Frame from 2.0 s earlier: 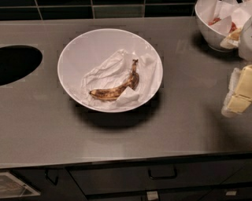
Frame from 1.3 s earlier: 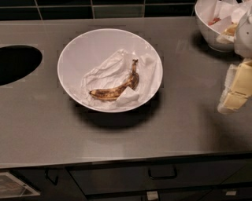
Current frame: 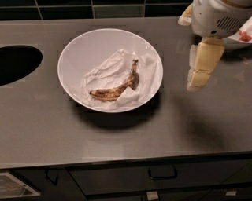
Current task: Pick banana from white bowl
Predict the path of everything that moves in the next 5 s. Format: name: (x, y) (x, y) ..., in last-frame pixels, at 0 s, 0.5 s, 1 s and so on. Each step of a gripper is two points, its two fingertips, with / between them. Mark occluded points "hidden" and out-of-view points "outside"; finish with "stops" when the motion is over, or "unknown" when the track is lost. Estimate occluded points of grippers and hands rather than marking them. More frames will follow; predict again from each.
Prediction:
robot gripper: (192, 88)/(181, 22) (178, 80)/(164, 19) (168, 75)/(152, 18) (163, 75)/(147, 19) (150, 73)/(133, 24) (143, 75)/(127, 30) (138, 78)/(125, 42) (135, 82)/(121, 49) (132, 86)/(117, 55) (126, 85)/(115, 62) (126, 87)/(115, 66)

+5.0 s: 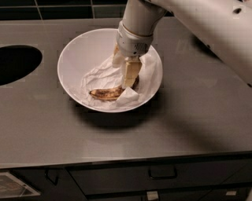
robot gripper: (126, 87)/(115, 66) (125, 90)/(115, 69) (123, 91)/(115, 72) (122, 93)/(114, 75) (122, 95)/(114, 78) (122, 97)/(114, 80) (122, 98)/(115, 82) (121, 98)/(114, 84) (119, 98)/(114, 87) (119, 98)/(115, 89) (120, 96)/(115, 86)

